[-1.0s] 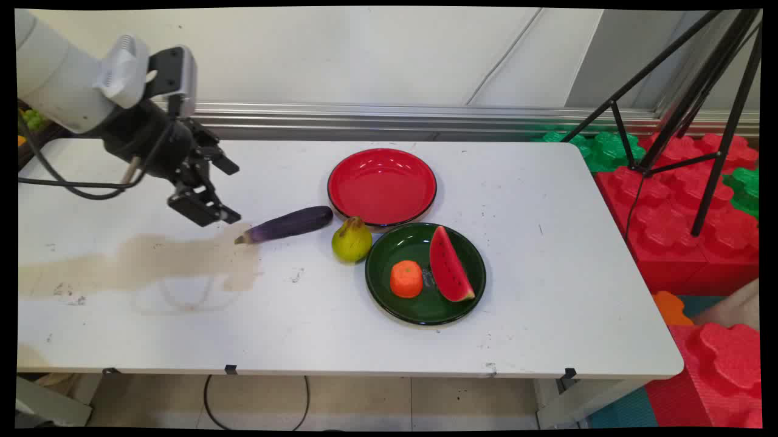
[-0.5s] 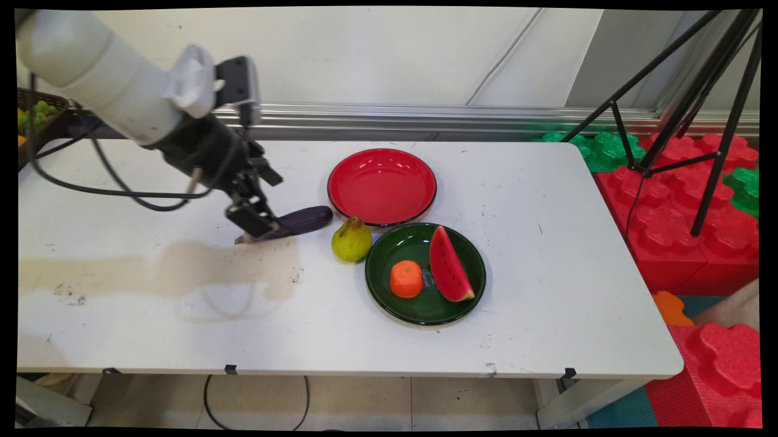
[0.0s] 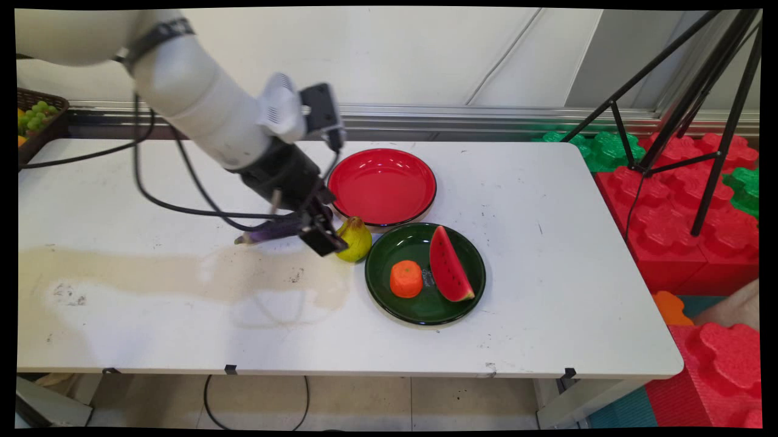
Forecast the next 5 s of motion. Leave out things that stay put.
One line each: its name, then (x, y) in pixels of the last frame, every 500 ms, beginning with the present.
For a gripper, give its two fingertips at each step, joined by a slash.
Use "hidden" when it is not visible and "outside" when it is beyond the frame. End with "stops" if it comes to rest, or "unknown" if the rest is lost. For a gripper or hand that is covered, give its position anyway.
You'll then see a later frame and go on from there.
orange tangerine: (406, 279) (406, 279) (406, 279) (406, 279) (406, 277) (400, 263) (388, 232) (342, 223) (293, 224) (291, 241) (289, 254)
black robot gripper: (340, 248)/(331, 200) (378, 273)/(371, 227) (400, 286)/(395, 245) (407, 296)/(403, 258) (407, 294)/(404, 261) (400, 276)/(400, 248) (387, 246)/(387, 217) (340, 237)/(343, 208) (289, 239)/(295, 210) (287, 255)/(293, 227) (286, 267)/(292, 240)

